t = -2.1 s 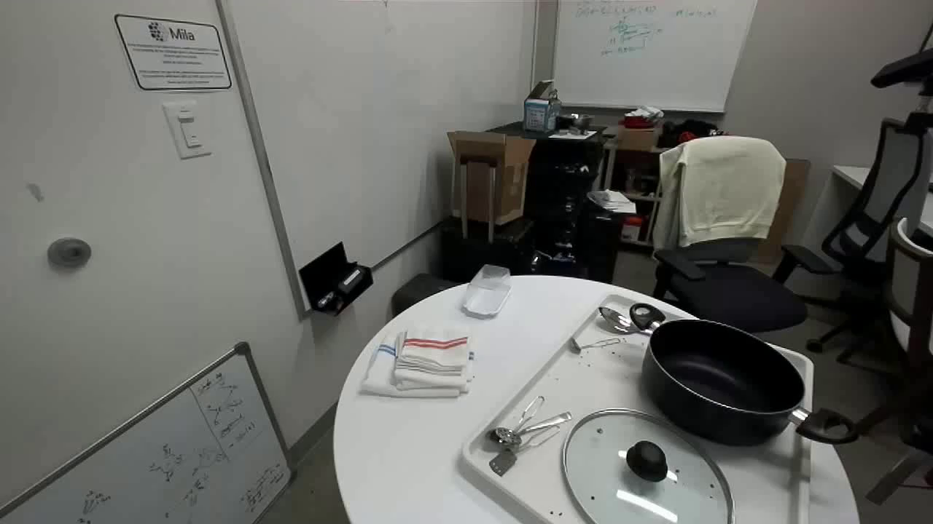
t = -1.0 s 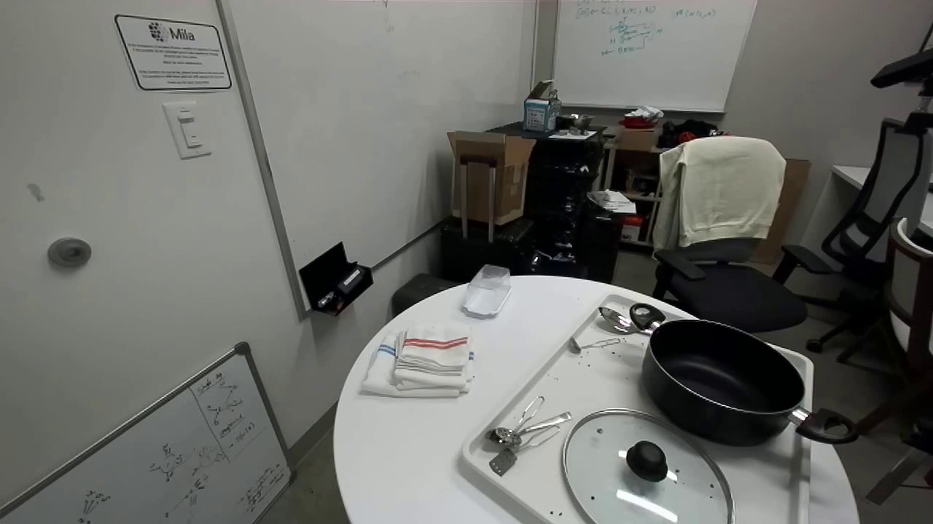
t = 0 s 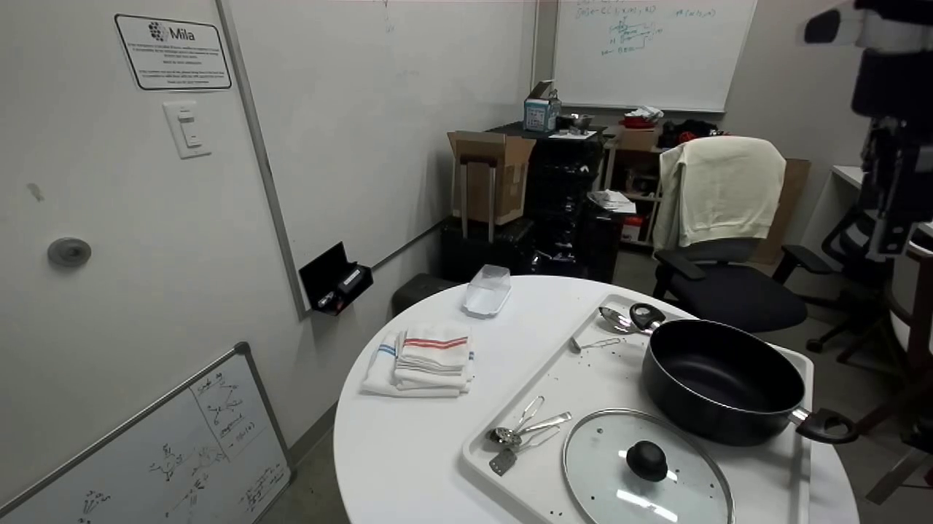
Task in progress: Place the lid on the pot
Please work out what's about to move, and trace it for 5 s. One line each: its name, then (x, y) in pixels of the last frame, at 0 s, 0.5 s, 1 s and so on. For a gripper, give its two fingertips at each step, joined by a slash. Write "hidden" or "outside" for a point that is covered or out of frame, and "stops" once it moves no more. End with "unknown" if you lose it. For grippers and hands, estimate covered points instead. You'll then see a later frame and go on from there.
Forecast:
gripper: (867, 207)/(879, 250) (778, 279)/(798, 325) (741, 333)/(767, 381) (712, 374)/(741, 425) (685, 397)/(715, 448) (669, 415)/(697, 466) (655, 423)/(681, 475) (646, 427)/(670, 478) (640, 433)/(661, 479) (641, 444)/(653, 471) (640, 443)/(652, 470)

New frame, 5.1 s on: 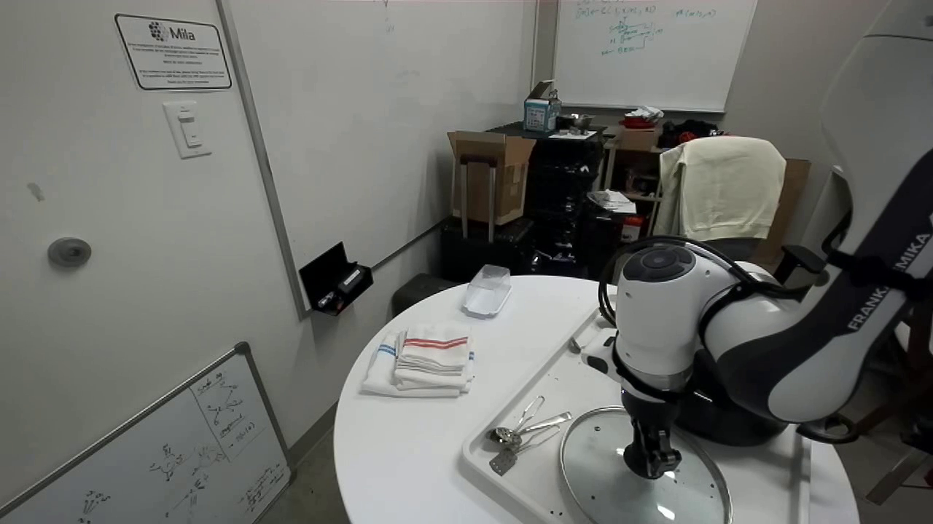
glass lid with black knob: (646, 473) (644, 465) (663, 445) (685, 403) (711, 356) (724, 343) (732, 342) (740, 341) (733, 352) (729, 358) (726, 360)
gripper: (639, 442)/(651, 470) (636, 429)/(650, 456) (653, 405)/(670, 433) (674, 362)/(691, 387) (704, 320)/(718, 340) (725, 291)/(737, 308) (739, 291)/(750, 306) (736, 310)/(747, 326) (730, 326)/(741, 342) (722, 331)/(733, 347) (719, 332)/(730, 349)

